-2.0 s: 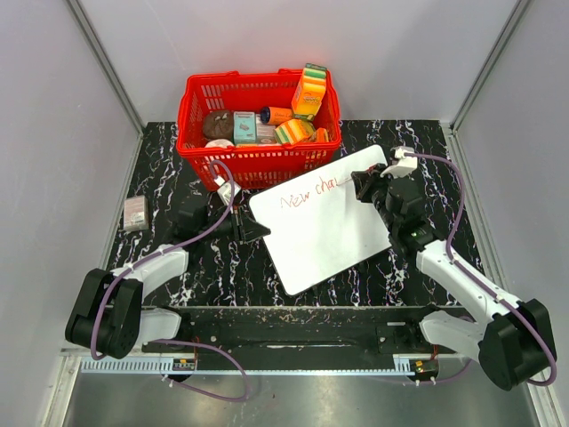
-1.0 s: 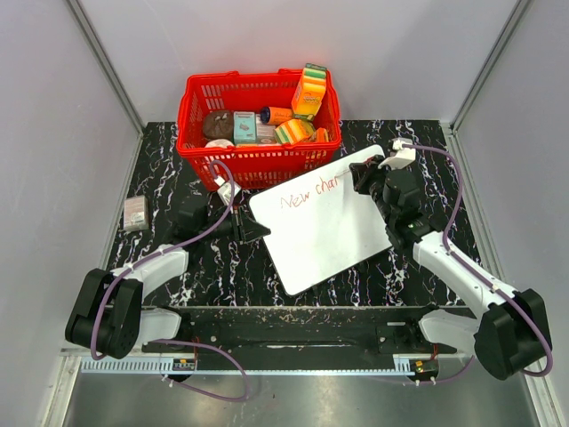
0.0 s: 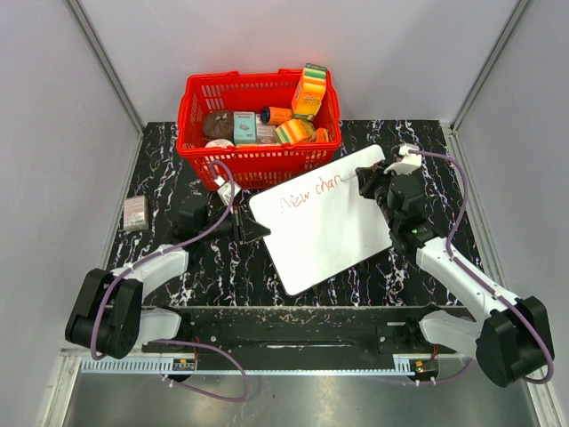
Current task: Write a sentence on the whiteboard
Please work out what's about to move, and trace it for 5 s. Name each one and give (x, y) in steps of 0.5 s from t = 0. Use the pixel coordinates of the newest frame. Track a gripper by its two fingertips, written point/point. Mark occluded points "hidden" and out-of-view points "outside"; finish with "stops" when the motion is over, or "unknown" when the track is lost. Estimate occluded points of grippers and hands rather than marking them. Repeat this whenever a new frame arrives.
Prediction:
red marker pen: (363, 171) (367, 174) (369, 170) (370, 167) (371, 165) (369, 167) (367, 169) (368, 171) (370, 173) (373, 171) (376, 168)
robot's right gripper: (361, 170)/(362, 170) (367, 172)/(367, 172) (370, 168)/(370, 168) (369, 164)/(370, 164) (370, 163)/(370, 163) (366, 163)/(366, 163) (365, 167)/(365, 167) (366, 170)/(367, 170) (369, 171)/(370, 171) (372, 170)/(373, 170) (375, 167)/(376, 167)

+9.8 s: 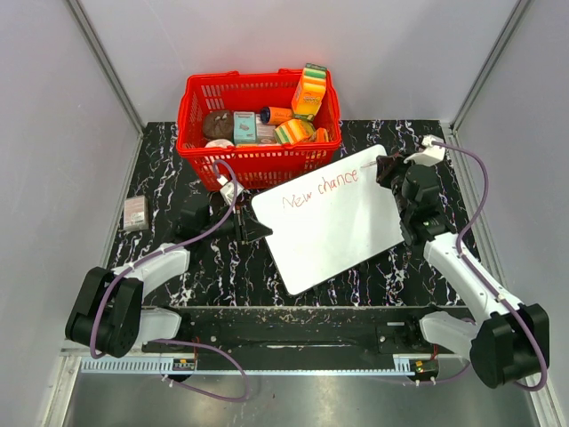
red marker pen: (382, 159) (381, 160) (380, 160) (380, 163) (381, 167) (383, 171) (389, 172) (393, 175) (393, 184) (393, 186) (394, 190)
robot's left gripper: (270, 230)/(272, 231) (270, 230)/(272, 231) (270, 230)/(272, 231) (270, 230)/(272, 231) (270, 230)/(272, 231) (270, 230)/(272, 231) (270, 230)/(272, 231) (271, 229)/(273, 230) (258, 232)/(273, 243) (259, 237)/(273, 243) (278, 232)/(282, 234)
robot's right gripper: (382, 158)/(383, 158) (381, 159)/(382, 159) (380, 159)/(380, 159) (379, 163)/(379, 163) (382, 167)/(383, 167) (382, 170)/(382, 171) (378, 172)/(379, 172) (391, 173)/(392, 173) (392, 181)/(392, 181) (392, 183)/(392, 183) (391, 188)/(392, 189)

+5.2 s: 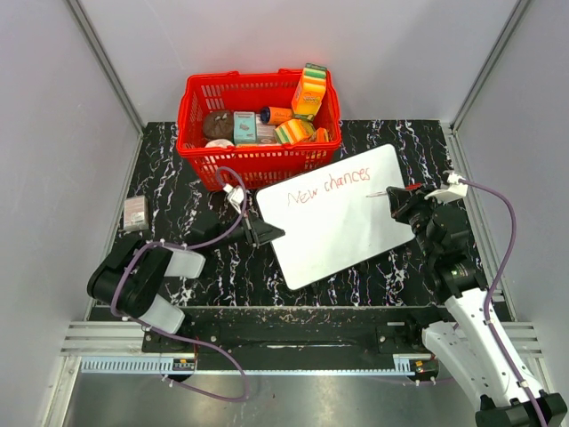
red marker pen: (394, 191) (394, 191) (391, 196) (380, 196) (359, 198) (350, 195) (337, 203) (320, 216) (317, 219) (315, 218) (320, 213)
robot's right gripper: (392, 189)/(392, 189) (391, 189)/(392, 189) (388, 193)/(389, 193) (375, 195)/(376, 195) (361, 193)/(362, 193) (349, 191)/(350, 191) (328, 195)/(328, 195) (313, 214)/(314, 214) (313, 217)/(314, 217) (311, 215)/(312, 215) (317, 210)/(318, 210)

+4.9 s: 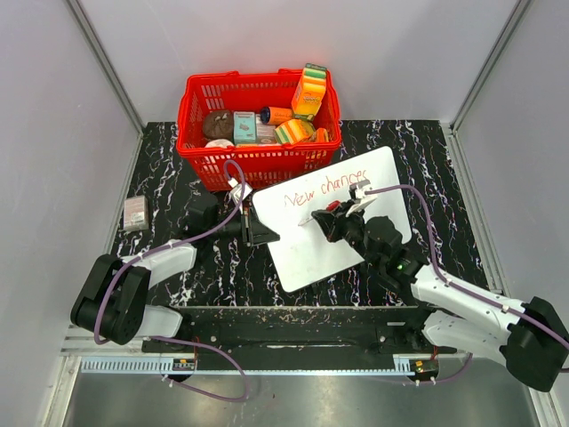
robot's right gripper: (316, 211)/(317, 211) (321, 209)/(321, 208) (316, 209)/(316, 209) (317, 210)/(318, 210) (319, 214)/(319, 214) (322, 215)/(323, 215) (325, 211)/(326, 211) (326, 206)/(326, 206) (323, 208)/(324, 208) (323, 213)/(324, 213) (328, 211)/(328, 211)

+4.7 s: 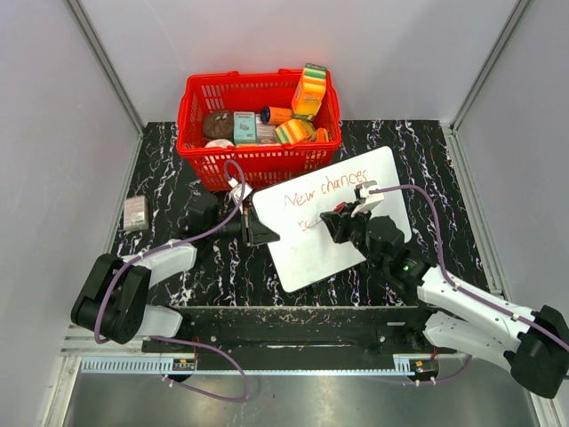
red marker pen: (326, 216) (328, 211) (327, 209) (330, 206) (348, 199) (351, 203) (346, 210) stops
robot's right gripper: (325, 213)/(325, 213) (327, 210)/(328, 209) (324, 205)/(325, 204) (329, 201)/(330, 201) (352, 192)/(352, 191) (349, 203)/(350, 203) (344, 207)/(345, 207) stops

